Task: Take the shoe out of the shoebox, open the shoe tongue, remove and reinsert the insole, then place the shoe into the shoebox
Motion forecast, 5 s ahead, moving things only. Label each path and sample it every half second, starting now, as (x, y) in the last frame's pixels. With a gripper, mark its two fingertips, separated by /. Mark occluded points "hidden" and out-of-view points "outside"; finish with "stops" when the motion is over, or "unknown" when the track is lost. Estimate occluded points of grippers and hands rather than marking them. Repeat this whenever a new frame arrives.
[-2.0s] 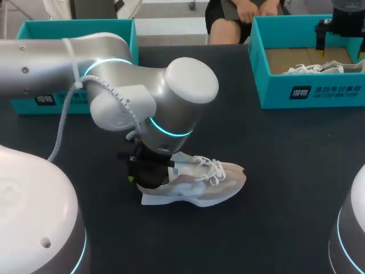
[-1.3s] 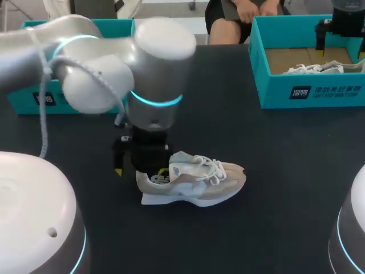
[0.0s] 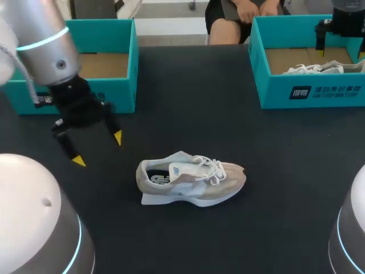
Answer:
robot's left gripper: (116, 147)/(86, 166) (103, 145)/(81, 170) (89, 145)/(74, 173) (81, 146)/(76, 176) (82, 149)/(79, 180) (94, 169)/(89, 196) (99, 177)/(95, 204) (100, 177)/(96, 204) (112, 177)/(109, 204) (134, 172)/(131, 200) (146, 172)/(143, 199)

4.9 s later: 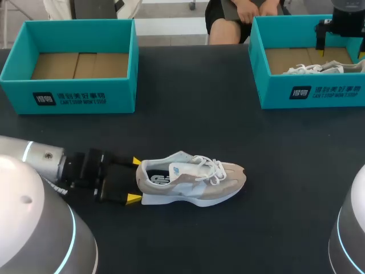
robot's left gripper: (144, 171)/(141, 198) (153, 173)/(152, 200) (158, 175)/(157, 201) stops
robot's right gripper: (323, 58)/(356, 59) (323, 58)/(356, 59) (323, 58)/(356, 59) (323, 58)/(356, 59) (323, 58)/(356, 59) (301, 69)/(333, 71) (246, 103)/(279, 105) (244, 107)/(277, 110) (228, 126)/(263, 128) (189, 142)/(224, 142) (175, 160)/(208, 157)

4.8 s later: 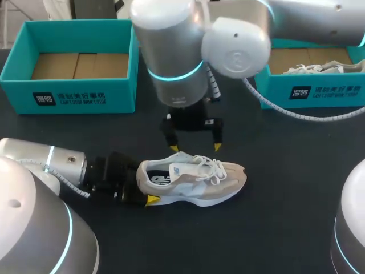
robot's right gripper: (181, 152)/(214, 150) (167, 170)/(200, 166) (168, 182)/(198, 175) (183, 180)/(211, 169) (194, 170)/(215, 161) (211, 161)/(212, 161) (225, 164)/(225, 163) (234, 173)/(247, 171) (242, 174)/(256, 174) (232, 148)/(252, 145) (192, 124)/(204, 119)

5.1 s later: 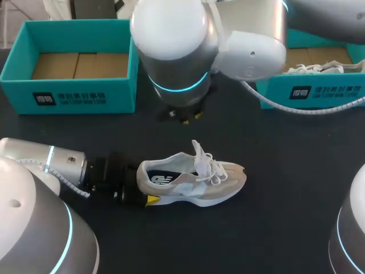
black insole with white logo: (192, 182) (192, 182) (192, 182) (192, 182) (192, 182) (192, 182) (192, 182) (192, 180) (191, 174) (184, 170) (174, 170)
robot's right gripper: (187, 123)/(194, 119) (173, 124)/(173, 124) (177, 126)/(177, 126) (178, 162)/(178, 162) (180, 178)/(180, 178) (183, 179)/(184, 171) (180, 188)/(182, 179) (183, 182)/(183, 182) (194, 168)/(195, 168) (176, 163)/(176, 163) (164, 167)/(164, 162)

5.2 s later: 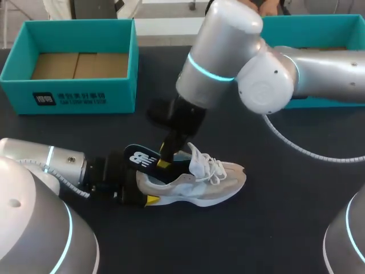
black insole with white logo: (172, 170) (172, 170) (172, 170) (161, 148) (159, 142) (158, 127) (163, 106) (179, 107) (190, 116) (192, 116) (196, 100)
robot's right gripper: (161, 168)/(163, 158) (160, 172)/(159, 164) (152, 172)/(151, 170) (137, 140)/(137, 140) (139, 131)/(139, 131) (135, 115)/(136, 114) (146, 78)/(146, 78) (170, 82)/(169, 82) (181, 90)/(181, 90) (184, 87)/(184, 87) (188, 64)/(188, 64)

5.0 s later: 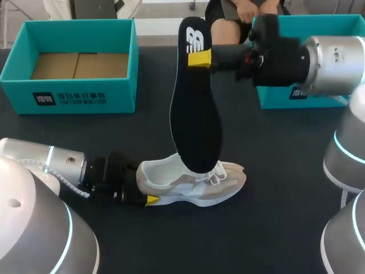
black insole with white logo: (196, 100) (200, 107) (203, 112) stops
robot's left gripper: (159, 176)/(159, 200) (159, 176)/(159, 200) (159, 176)/(159, 200) (157, 176)/(156, 201) (153, 172)/(151, 197) (151, 172)/(150, 196) (153, 171)/(151, 194) (153, 169)/(151, 191) (148, 166)/(147, 185) (151, 166)/(152, 186) (152, 165)/(156, 190)
robot's right gripper: (188, 64)/(188, 64) (189, 71)/(189, 71) (195, 75)/(195, 76) stops

